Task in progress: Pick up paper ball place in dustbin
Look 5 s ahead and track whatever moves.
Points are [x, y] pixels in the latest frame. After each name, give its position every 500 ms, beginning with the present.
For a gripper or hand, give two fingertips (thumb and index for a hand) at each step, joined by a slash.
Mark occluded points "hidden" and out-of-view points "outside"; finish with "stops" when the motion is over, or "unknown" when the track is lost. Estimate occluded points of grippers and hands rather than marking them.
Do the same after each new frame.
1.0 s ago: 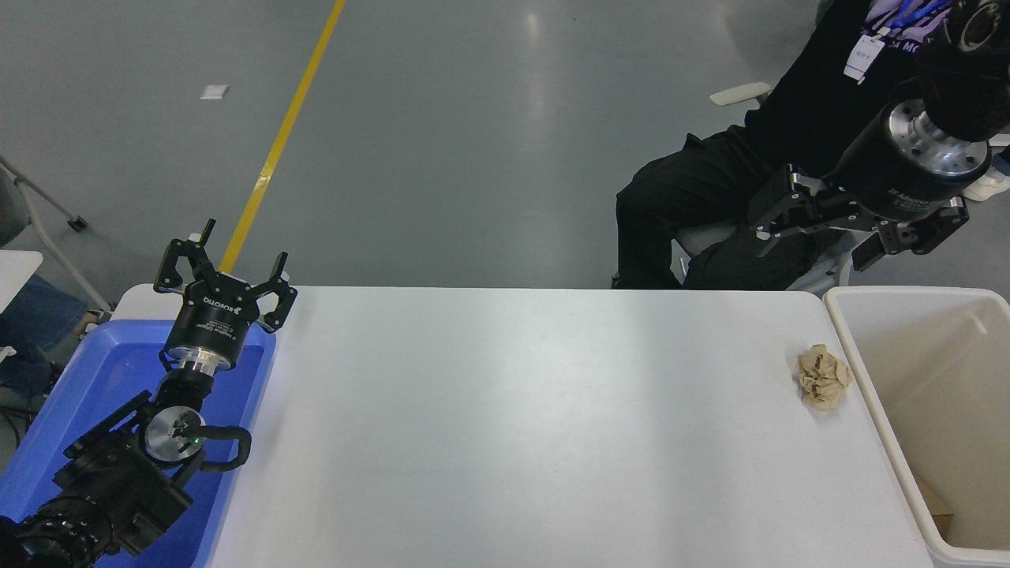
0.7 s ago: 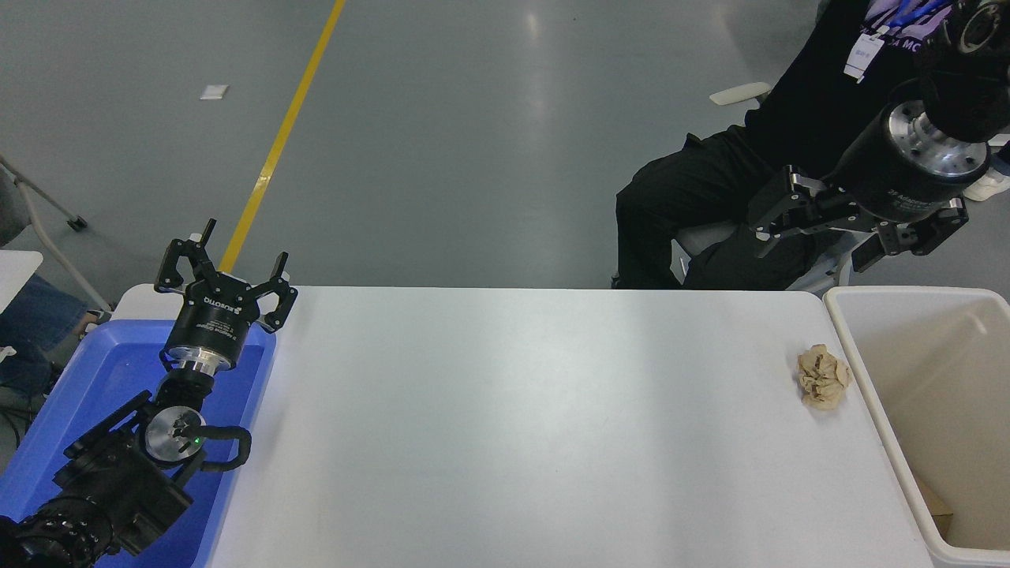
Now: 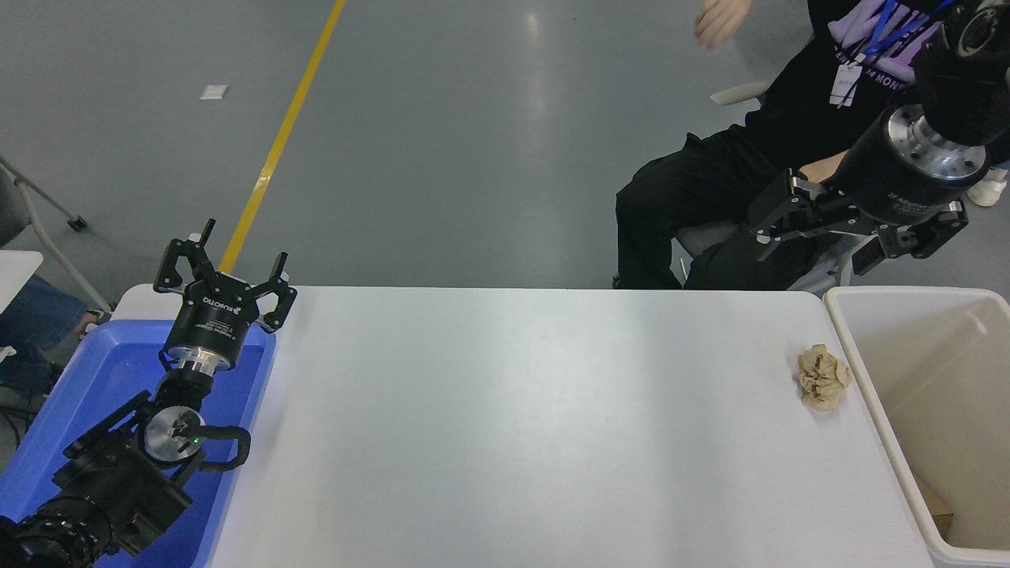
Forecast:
human hand on the left: [731, 35]/[709, 49] [671, 167]/[642, 172] [688, 184]/[650, 177] [688, 184]/[652, 178] [690, 181]/[654, 178] [691, 181]/[655, 178] [690, 175]/[657, 180] [730, 39]/[712, 45] [753, 33]/[737, 34] [724, 152]/[696, 158] [734, 172]/[721, 188]
human hand on the right: [802, 169]/[787, 188] [785, 228]/[780, 252] [763, 218]/[746, 237] [730, 234]/[715, 263] [729, 245]/[734, 273] [729, 246]/[734, 274] [729, 246]/[734, 275] [733, 244]/[736, 271] [740, 241]/[737, 270] stops
robot's right gripper: [767, 251]/[858, 266] [772, 252]/[863, 268] [785, 260]/[870, 281] [817, 273]/[894, 286] [823, 316]/[892, 331] [806, 340]/[869, 362] [808, 356]/[869, 379] [798, 359]/[853, 381] [806, 364]/[837, 377] [817, 375]/[817, 375] [818, 379]/[818, 379]

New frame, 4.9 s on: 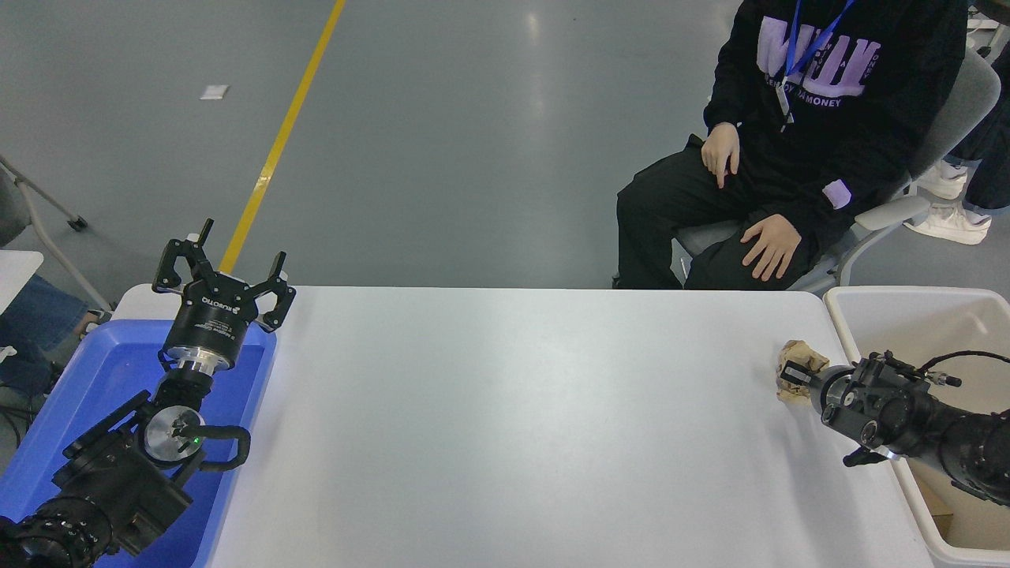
crumpled brown paper ball: [802, 371] [809, 362] [815, 330] [820, 251] [877, 245] [965, 307] [1008, 371] [1007, 380] [999, 378] [996, 382] hidden
human hand on the left: [734, 172]/[721, 188] [739, 176]/[725, 192] [754, 188]/[744, 207] [751, 182]/[739, 201] stops
robot's right gripper: [816, 380]/[816, 380] [825, 372]/[825, 372] [835, 346]/[835, 346] [845, 252]/[845, 252] [860, 222]/[860, 222] outside outside outside outside [1007, 377]/outside [1007, 379]/outside

